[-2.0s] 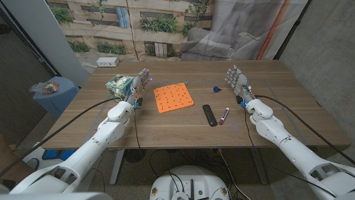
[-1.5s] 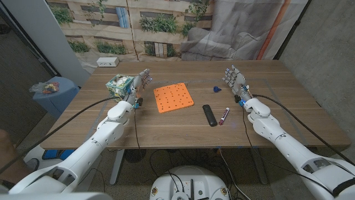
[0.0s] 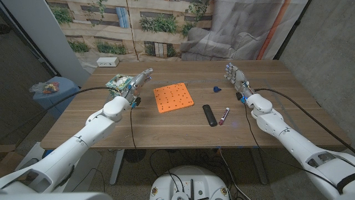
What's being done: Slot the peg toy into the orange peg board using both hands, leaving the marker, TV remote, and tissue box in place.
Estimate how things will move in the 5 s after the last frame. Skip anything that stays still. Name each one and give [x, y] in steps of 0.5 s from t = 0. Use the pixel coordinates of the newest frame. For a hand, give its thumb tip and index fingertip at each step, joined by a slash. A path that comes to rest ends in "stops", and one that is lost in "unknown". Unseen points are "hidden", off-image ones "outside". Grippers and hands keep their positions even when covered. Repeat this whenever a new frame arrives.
left robot hand: [149, 72]/[153, 69] [148, 73]/[153, 69] [147, 73]/[152, 69] [147, 74]/[152, 69] [146, 75]/[152, 71] [145, 77]/[151, 73] [144, 79]/[150, 74] [143, 80]/[149, 75] stops
right robot hand: [230, 63]/[227, 66] [225, 67]/[224, 64] [220, 68]/[222, 62] [218, 71]/[220, 62] [218, 75]/[218, 64] [219, 78]/[217, 66] [220, 81]/[216, 68] [220, 83]/[215, 71] [220, 87]/[214, 75] [219, 89]/[214, 78] [218, 91]/[213, 81]

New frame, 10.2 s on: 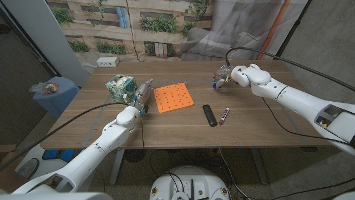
blue peg toy: [215, 86] [214, 82] [213, 79] [212, 75] [211, 73] [209, 71] [208, 70] [207, 69] [206, 69] [203, 68] [199, 69]
left robot hand: [147, 84]/[153, 79] [149, 84]/[154, 79] [152, 85]/[158, 80] [156, 86]/[162, 82] [160, 89]/[164, 85] [163, 93]/[165, 88] [167, 97]/[166, 91] [169, 101]/[168, 94] [171, 107]/[170, 98] [172, 110]/[172, 100] [174, 112]/[172, 101]
right robot hand: [216, 88]/[214, 83] [215, 85]/[214, 79] [214, 80]/[214, 76] [213, 76]/[214, 71] [212, 74]/[212, 69] [210, 73]/[211, 68] [208, 71]/[209, 66] [207, 70]/[209, 66] [206, 70]/[208, 65] [203, 69]/[205, 65] [198, 70]/[201, 65]

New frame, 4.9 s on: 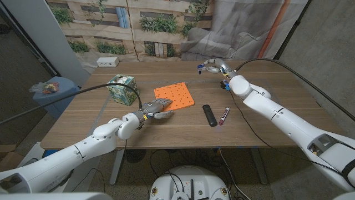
blue peg toy: [200, 68] [194, 70] [189, 72] [187, 74] [184, 76] [183, 78] [181, 80] [179, 81] [178, 83] stops
right robot hand: [199, 69]/[202, 65] [194, 71]/[196, 67] [188, 73]/[191, 68] [186, 75]/[188, 71] [183, 77]/[186, 73] [182, 80]/[185, 75] [180, 81]/[183, 77] [178, 83]/[181, 79] [177, 84]/[181, 80] stops

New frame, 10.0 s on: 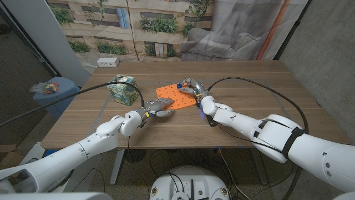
right robot hand: [179, 88]/[181, 83] [178, 88]/[181, 83] [177, 88]/[180, 82] [176, 89]/[179, 80] [176, 87]/[180, 78] [177, 83]/[180, 73] [178, 81]/[181, 70] [178, 80]/[181, 69] [178, 79]/[181, 70] [177, 81]/[180, 72] [176, 84]/[179, 75]

